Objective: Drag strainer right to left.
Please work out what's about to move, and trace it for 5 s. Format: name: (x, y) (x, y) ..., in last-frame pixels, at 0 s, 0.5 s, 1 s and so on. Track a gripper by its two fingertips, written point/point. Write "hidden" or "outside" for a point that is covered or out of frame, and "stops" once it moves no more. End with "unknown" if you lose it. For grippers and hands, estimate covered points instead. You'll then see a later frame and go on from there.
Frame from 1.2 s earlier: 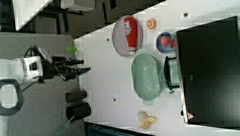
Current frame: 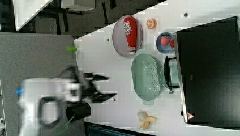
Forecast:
green oval strainer: (145, 77) (145, 77) (144, 78) (141, 80) (133, 80) (125, 81) (116, 81) (112, 82) (107, 83) (102, 84) (100, 85)
robot gripper: (109, 78)/(117, 94) (127, 76)/(131, 91) (139, 75)/(141, 90) (142, 77)/(144, 92) (133, 77)/(135, 91) (124, 77)/(125, 90) (115, 76)/(116, 89) (110, 78)/(111, 90) (105, 79)/(106, 91) (100, 80)/(101, 92) (100, 83)/(101, 94)

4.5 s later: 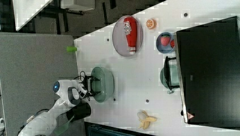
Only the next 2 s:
robot gripper: (100, 80)/(101, 92) (100, 83)/(101, 94) (99, 84)/(101, 94) (81, 69)/(88, 81) (69, 59)/(80, 73)

